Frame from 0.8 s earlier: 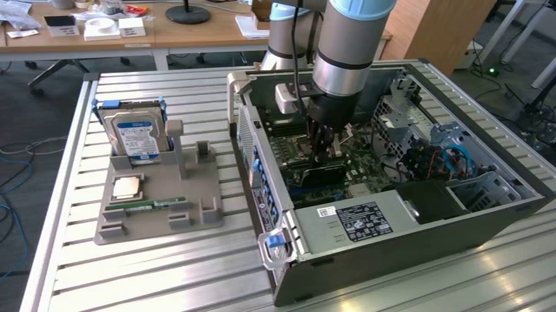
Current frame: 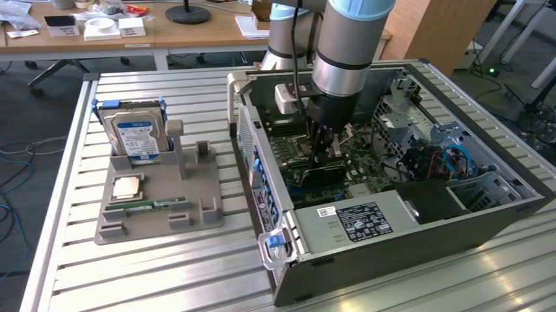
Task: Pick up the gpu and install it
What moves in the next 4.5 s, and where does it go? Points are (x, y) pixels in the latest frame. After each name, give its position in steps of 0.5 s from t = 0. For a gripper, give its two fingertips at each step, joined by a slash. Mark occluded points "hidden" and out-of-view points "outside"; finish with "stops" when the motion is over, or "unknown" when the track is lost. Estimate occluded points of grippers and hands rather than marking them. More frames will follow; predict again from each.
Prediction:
gripper: (314, 164)/(314, 164) (313, 164)/(313, 164) (313, 164)/(313, 164) (313, 163)/(313, 164) (314, 160)/(314, 160) (316, 157)/(316, 157) (317, 154)/(317, 154) (318, 150)/(319, 151) (320, 146)/(320, 146) (321, 143)/(321, 144)

